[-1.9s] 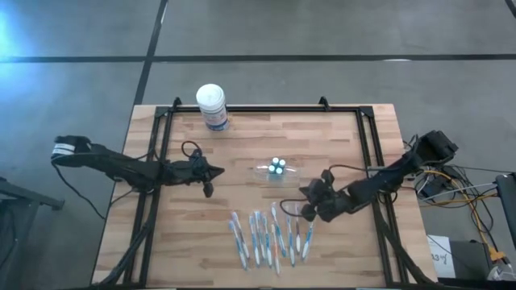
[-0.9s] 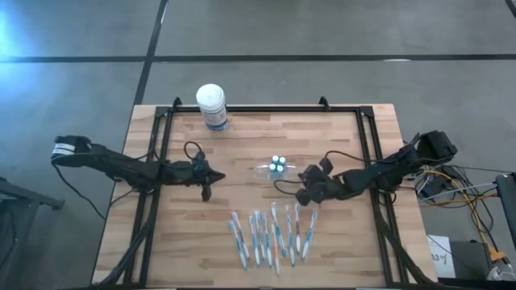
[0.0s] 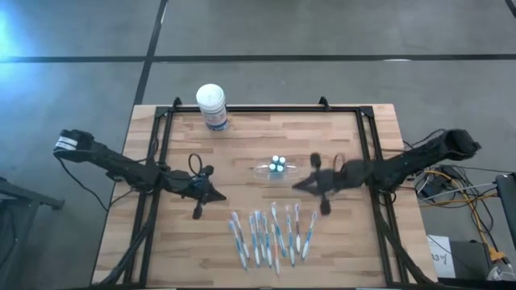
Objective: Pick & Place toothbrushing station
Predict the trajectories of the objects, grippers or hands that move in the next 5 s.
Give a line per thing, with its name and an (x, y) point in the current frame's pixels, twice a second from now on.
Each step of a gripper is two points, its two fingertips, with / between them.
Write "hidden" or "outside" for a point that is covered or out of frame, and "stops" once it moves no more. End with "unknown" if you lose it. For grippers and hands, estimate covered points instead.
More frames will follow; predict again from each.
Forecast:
orange toothbrush with purple bristles: (241, 234) (241, 234) (241, 234) (241, 234) (241, 234) (242, 230) (244, 210) (248, 191) (254, 184) stops
robot's left gripper: (227, 199)/(227, 199) (224, 209)/(224, 210) (231, 215)/(230, 220) (239, 211)/(233, 219) (240, 212)/(233, 219) (241, 214)/(237, 217) (240, 201)/(240, 201) (239, 176)/(239, 176) (240, 169)/(240, 169) stops
robot's right gripper: (293, 187)/(293, 187) (309, 177)/(309, 177) (308, 178)/(308, 178) (297, 179)/(297, 179) (286, 183)/(287, 179) (284, 185)/(284, 180) (281, 183)/(282, 179) (269, 187)/(269, 180) (261, 177)/(262, 166) (246, 177)/(248, 167) (246, 173)/(246, 171)

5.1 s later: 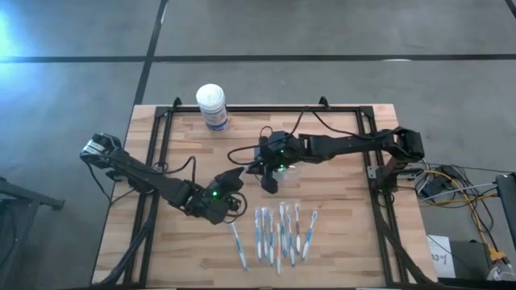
orange toothbrush with purple bristles: (256, 183) (263, 174) (286, 162) (292, 158) (293, 156) (290, 154) stops
robot's left gripper: (242, 167)/(242, 167) (239, 165)/(239, 166) (228, 192)/(228, 194) (230, 199)/(230, 199) (229, 199)/(229, 199) (229, 199)/(229, 200) (228, 202)/(228, 203) (223, 197)/(223, 198) (210, 190)/(209, 191) stops
robot's right gripper: (247, 173)/(247, 172) (252, 170)/(252, 169) (287, 152)/(287, 152) (301, 146)/(301, 146) (292, 145)/(292, 145) (288, 146)/(288, 146) (290, 150)/(294, 144) (306, 189)/(309, 183) (312, 221)/(317, 216) (309, 228)/(315, 224) (309, 222)/(314, 217)

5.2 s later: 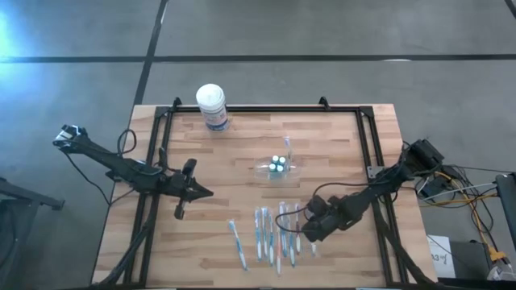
blue and white toothbrush: (311, 232) (304, 212) (288, 196) (269, 192) (256, 196) (250, 197) (247, 193) (243, 187) (244, 177) (252, 163) (257, 157)
robot's left gripper: (212, 192)/(212, 193) (212, 192)/(211, 193) (219, 187)/(218, 190) (227, 180)/(226, 195) (243, 182)/(241, 197) (255, 187)/(253, 203) (255, 194)/(254, 196) (249, 193)/(249, 195) (244, 165)/(244, 166) (255, 157)/(255, 159) (265, 152)/(265, 153)
robot's right gripper: (309, 218)/(312, 215) (305, 208)/(305, 208) (286, 189)/(286, 189) (266, 186)/(266, 186) (254, 191)/(254, 191) (249, 193)/(249, 193) (249, 193)/(249, 193) (257, 191)/(258, 187) (278, 196)/(278, 195) (298, 188)/(298, 188) (300, 189)/(300, 189)

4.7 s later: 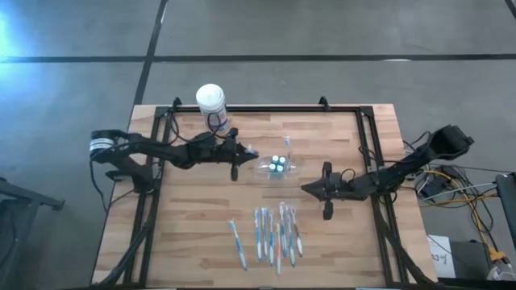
brown and white toothbrush: (297, 231) (297, 231) (297, 231) (297, 231) (297, 231) (297, 231) (297, 231) (297, 231) (297, 231) (298, 228) (300, 220)
robot's left gripper: (259, 153)/(259, 154) (267, 152)/(268, 153) (265, 152)/(265, 154) (263, 151)/(264, 156) (253, 141)/(255, 151) (222, 146)/(222, 156) (210, 167)/(210, 168) stops
robot's right gripper: (301, 188)/(301, 188) (299, 189)/(299, 189) (299, 189)/(299, 189) (300, 189)/(300, 189) (300, 190)/(300, 189) (300, 190)/(300, 190) (296, 204)/(296, 204) (299, 214)/(299, 214) (292, 222)/(296, 216) (296, 219)/(301, 213) (299, 217)/(300, 215)

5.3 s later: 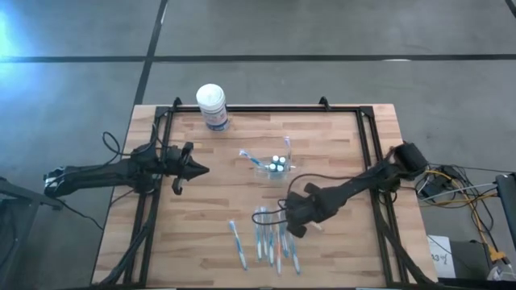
brown and white toothbrush: (302, 216) (287, 196) (294, 172) (298, 155) (291, 158) stops
robot's right gripper: (295, 211)/(295, 211) (284, 190)/(284, 190) (291, 157)/(291, 157) (299, 149)/(299, 149) (290, 154)/(290, 154) (288, 154)/(289, 152) (294, 153)/(299, 147) (295, 184)/(297, 178) (293, 216)/(294, 214) (291, 226)/(297, 217) (288, 232)/(294, 223)

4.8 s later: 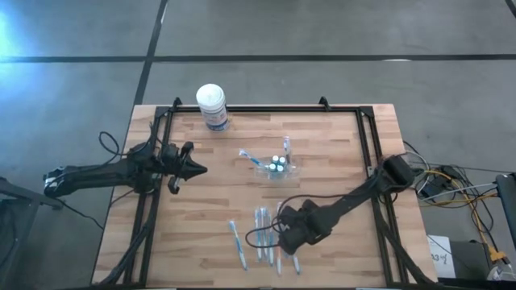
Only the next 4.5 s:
blue and white toothbrush: (293, 246) (296, 246) (306, 240) hidden (285, 207) (277, 198) (269, 189) stops
robot's left gripper: (209, 170)/(209, 171) (209, 170)/(209, 171) (209, 170)/(209, 171) (209, 170)/(209, 171) (209, 170)/(209, 171) (212, 178)/(211, 178) (214, 176)/(212, 181) (225, 178)/(220, 192) (254, 179)/(250, 194) (271, 180)/(267, 196)
robot's right gripper: (288, 231)/(294, 221) (291, 230)/(298, 221) (297, 228)/(298, 224) (295, 224)/(295, 223) (284, 201)/(284, 200) (270, 193)/(270, 192) (264, 183)/(264, 183) stops

